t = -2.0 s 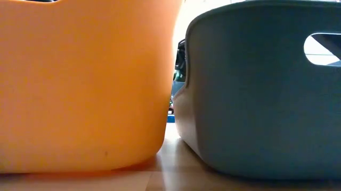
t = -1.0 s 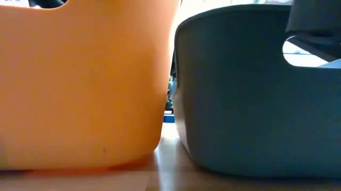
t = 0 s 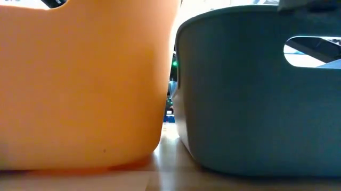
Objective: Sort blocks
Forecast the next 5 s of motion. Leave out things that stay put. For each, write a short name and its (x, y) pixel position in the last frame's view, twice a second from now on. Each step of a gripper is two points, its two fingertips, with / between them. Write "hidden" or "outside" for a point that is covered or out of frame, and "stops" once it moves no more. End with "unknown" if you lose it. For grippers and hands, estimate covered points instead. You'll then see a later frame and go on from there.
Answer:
right gripper: (163, 120)/(178, 120) (164, 120)/(180, 120) (164, 120)/(180, 120) (165, 120)/(180, 120) (172, 118)/(182, 118) (179, 99)/(190, 99) (182, 93)/(195, 93) (184, 93)/(197, 93) (184, 93)/(197, 93) (178, 53)/(189, 54) (179, 31)/(189, 34)

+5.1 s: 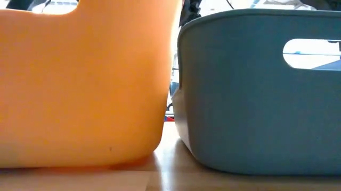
left gripper: outside outside outside outside outside outside outside (72, 60)/(94, 57) (69, 58)/(90, 55) (67, 56)/(88, 54) (67, 56)/(88, 53)
right gripper: (179, 28)/(189, 31) (179, 25)/(183, 27) (179, 27)/(182, 27) (180, 25)/(183, 25) (182, 23)/(185, 23) (181, 22)/(184, 22) (180, 22)/(183, 22) (180, 22)/(184, 22) (181, 21)/(184, 21) stops

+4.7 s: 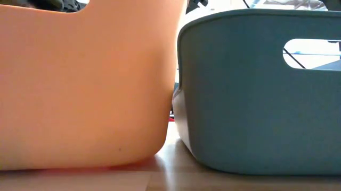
orange plastic basket: (88, 84) (88, 84) (88, 84) (88, 85) (87, 85) (91, 85) (95, 85) stops
grey-green plastic basket: (262, 92) (262, 92) (262, 92) (262, 92) (263, 92) (266, 92) (271, 93) stops

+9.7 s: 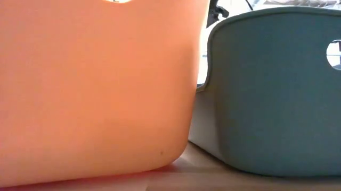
right gripper: (198, 32)/(204, 31) (199, 38)/(204, 36) (199, 43)/(205, 41) (199, 48)/(205, 45) (199, 47)/(205, 44) (200, 42)/(206, 39) (200, 39)/(207, 36) stops

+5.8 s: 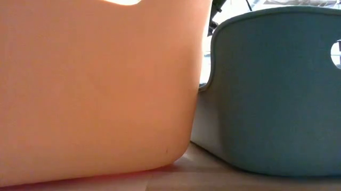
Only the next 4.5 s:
right gripper: (201, 39)/(208, 36) (202, 38)/(208, 35) (202, 37)/(209, 34) (202, 36)/(209, 33) (202, 36)/(209, 33) (202, 36)/(209, 33) (202, 38)/(209, 35) (202, 43)/(208, 40) (204, 44)/(212, 44) (205, 47)/(214, 48)

